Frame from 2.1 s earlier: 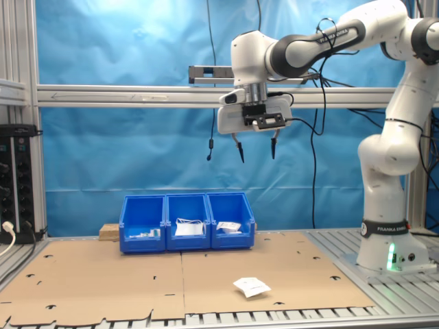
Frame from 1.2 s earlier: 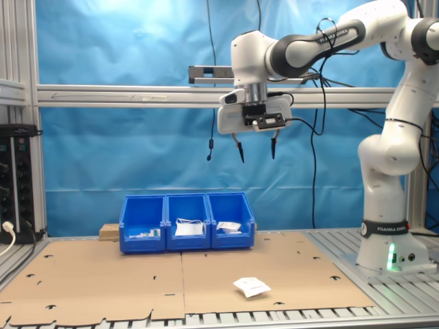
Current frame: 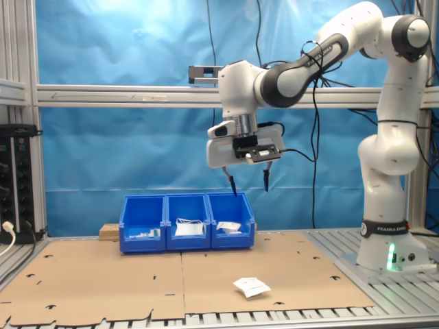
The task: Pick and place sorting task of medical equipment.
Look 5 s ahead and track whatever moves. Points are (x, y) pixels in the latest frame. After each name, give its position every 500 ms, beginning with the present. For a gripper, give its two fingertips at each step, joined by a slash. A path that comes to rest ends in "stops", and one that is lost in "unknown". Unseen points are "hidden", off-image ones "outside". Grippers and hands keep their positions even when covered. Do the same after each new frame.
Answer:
robot gripper: (236, 196)/(267, 191) (237, 222)/(268, 218) (238, 250)/(269, 247) (238, 265)/(270, 263) (240, 274)/(272, 273) (242, 277)/(274, 275) (242, 279)/(274, 278) (241, 281)/(272, 279) (237, 286)/(268, 284) (234, 288)/(265, 286) (235, 290)/(267, 287)

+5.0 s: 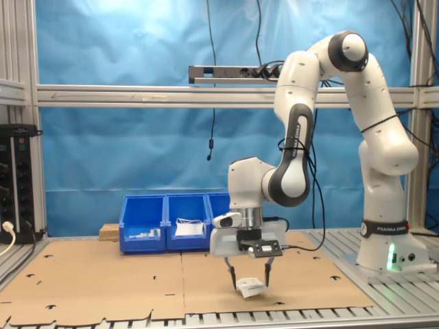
white medical packet: (250, 286) (250, 286) (250, 286) (251, 286) (251, 286) (251, 286) (252, 284) (245, 267) (238, 250) (232, 231) (234, 209)
robot gripper: (235, 290)/(267, 287) (235, 289)/(266, 287) (235, 290)/(266, 287) (236, 291)/(266, 287) (237, 291)/(267, 288) (239, 291)/(265, 288) (244, 290)/(260, 288) (238, 269)/(251, 268) (232, 247)/(243, 248) (228, 226)/(236, 227) (231, 204)/(239, 206)

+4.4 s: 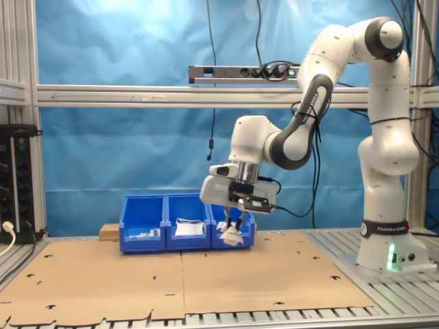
white medical packet: (232, 236) (234, 214) (236, 192) (237, 173) (233, 174) (235, 180) stops
robot gripper: (228, 230)/(236, 232) (231, 209)/(238, 210) (234, 187)/(241, 189) (236, 169)/(243, 171) (232, 171)/(237, 173) (234, 178)/(239, 179) (233, 177)/(239, 178) (233, 179)/(239, 181) stops

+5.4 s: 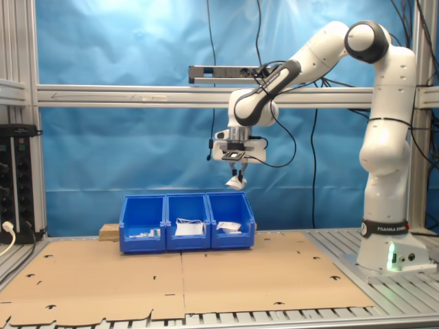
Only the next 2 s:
white medical packet: (236, 182) (228, 228) stops
robot gripper: (235, 180)/(240, 182) (229, 185)/(246, 186) (225, 181)/(246, 182) (221, 178)/(246, 177) (219, 175)/(246, 175)

